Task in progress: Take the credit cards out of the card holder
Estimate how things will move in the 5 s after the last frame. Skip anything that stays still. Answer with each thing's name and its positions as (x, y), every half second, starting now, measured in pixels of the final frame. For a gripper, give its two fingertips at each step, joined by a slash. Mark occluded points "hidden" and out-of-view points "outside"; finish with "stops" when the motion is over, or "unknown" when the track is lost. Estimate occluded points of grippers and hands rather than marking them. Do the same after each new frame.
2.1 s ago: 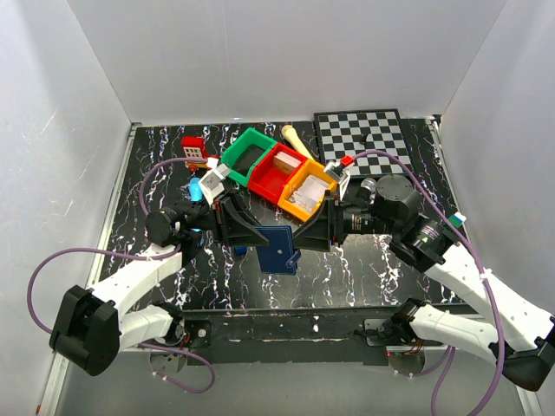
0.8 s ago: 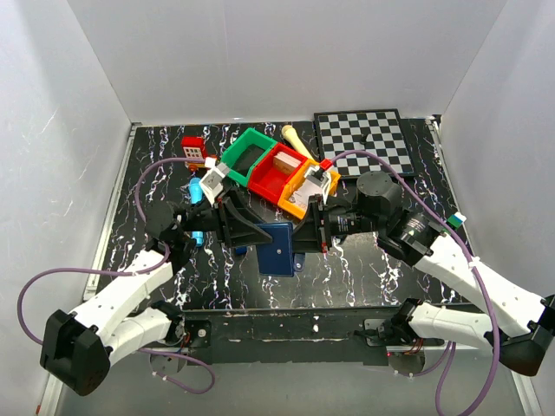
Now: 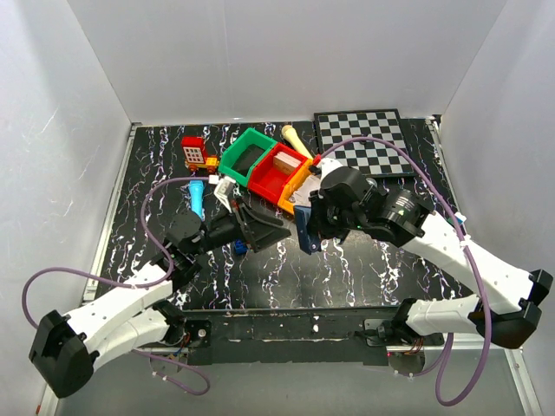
blue card holder: (306, 229) (307, 226) (302, 227) (295, 230) (291, 234) (289, 234) (288, 233) (287, 229) (284, 228) stops
robot's left gripper: (283, 222)/(290, 230) (299, 219)/(316, 226) (293, 219)/(300, 220) (293, 221)/(293, 221) (288, 225)/(288, 225) (284, 228)/(284, 228) (281, 225)/(281, 225) (279, 221)/(279, 221) (276, 223)/(276, 223) stops
robot's right gripper: (309, 228)/(310, 228) (312, 224)/(313, 224) (312, 227)/(313, 226) (307, 229)/(311, 227) (304, 233)/(315, 229) (301, 238)/(312, 234) (304, 246)/(321, 234) (307, 239)/(325, 227) (310, 225)/(323, 217) (317, 216)/(332, 207) (312, 228)/(324, 217)

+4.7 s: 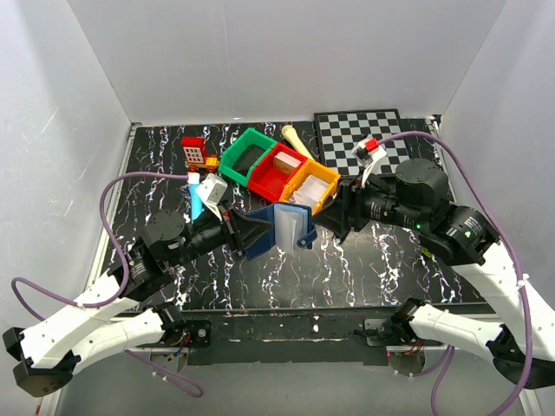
blue card holder: (281, 229) (282, 231) (284, 231) (286, 232) (295, 235) (304, 231) (311, 231) (311, 234) (308, 231) (304, 232) (297, 235)
white credit card: (288, 229) (290, 231) (292, 234) (293, 236) (299, 241) (306, 237) (301, 229) (299, 235) (294, 231) (289, 233) (280, 237)
robot's left gripper: (272, 224)/(272, 224) (274, 223)/(274, 223) (276, 225)/(276, 225) (278, 226)/(278, 226) (288, 230)/(288, 230) (293, 224)/(303, 243) (301, 230)/(308, 242) (299, 232)/(299, 232) (294, 225)/(294, 226) (290, 230)/(290, 230) (280, 233)/(281, 233)
robot's right gripper: (312, 217)/(325, 207) (317, 231)/(330, 218) (310, 229)/(322, 216) (307, 236)/(316, 225) (305, 238)/(307, 234) (316, 233)/(317, 232) (324, 231)/(324, 231) (320, 234)/(320, 234) (315, 237)/(333, 227) (324, 229)/(331, 226) (342, 223)/(354, 220)

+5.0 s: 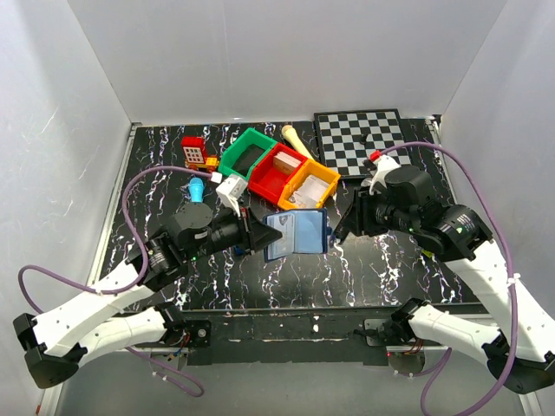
blue card holder: (297, 233) (297, 257) (297, 261) (297, 265) (297, 268) stops
white credit card: (280, 236) (285, 256) (285, 260) (286, 264) stops
robot's left gripper: (280, 232)/(281, 233) (287, 255)/(288, 255) (286, 256)/(286, 256) (288, 262)/(288, 262) (280, 267)/(287, 267) (272, 263)/(283, 263) (283, 252)/(283, 252) (289, 263)/(289, 263) (287, 270)/(287, 270) (285, 267)/(285, 267) (284, 264)/(284, 264)
robot's right gripper: (342, 222)/(353, 220) (329, 242)/(341, 237) (306, 252)/(313, 250) (301, 255)/(306, 256) (306, 265)/(310, 266) (310, 268)/(314, 268) (312, 268)/(316, 268) (313, 266)/(317, 266) (314, 267)/(318, 267) (312, 258)/(320, 257) (297, 249)/(305, 249)

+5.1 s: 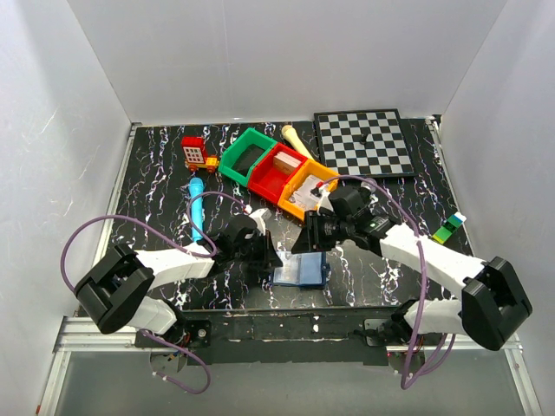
robot's right gripper: (292, 249)/(300, 249) (290, 256)/(302, 259) (290, 259)/(301, 262) (289, 260)/(301, 263) (289, 261)/(299, 263) (289, 261)/(299, 263) (291, 264)/(300, 266) (291, 263)/(300, 266) (289, 258)/(298, 261) stops

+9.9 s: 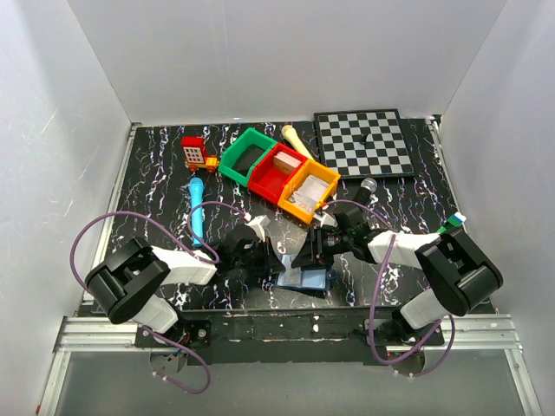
white credit card: (293, 270) (293, 270) (294, 270) (295, 270) (297, 270) (301, 269) (303, 269) (307, 268) (312, 265) (319, 249) (309, 234)
robot's left gripper: (286, 269)/(286, 269) (287, 269)/(287, 269) (286, 270)/(286, 270) (285, 271)/(285, 271) (283, 272)/(283, 272) (283, 272)/(283, 272) (283, 272)/(283, 272) (283, 272)/(283, 272) (283, 272)/(283, 272) (277, 267)/(287, 268) (272, 235)/(287, 239)
robot's right gripper: (291, 264)/(298, 268) (287, 266)/(293, 269) (286, 268)/(292, 271) (288, 268)/(294, 270) (292, 266)/(297, 268) (296, 267)/(301, 269) (300, 267)/(303, 269) (304, 267)/(306, 268) (311, 267)/(311, 267) (320, 255)/(320, 255) (314, 234)/(314, 234)

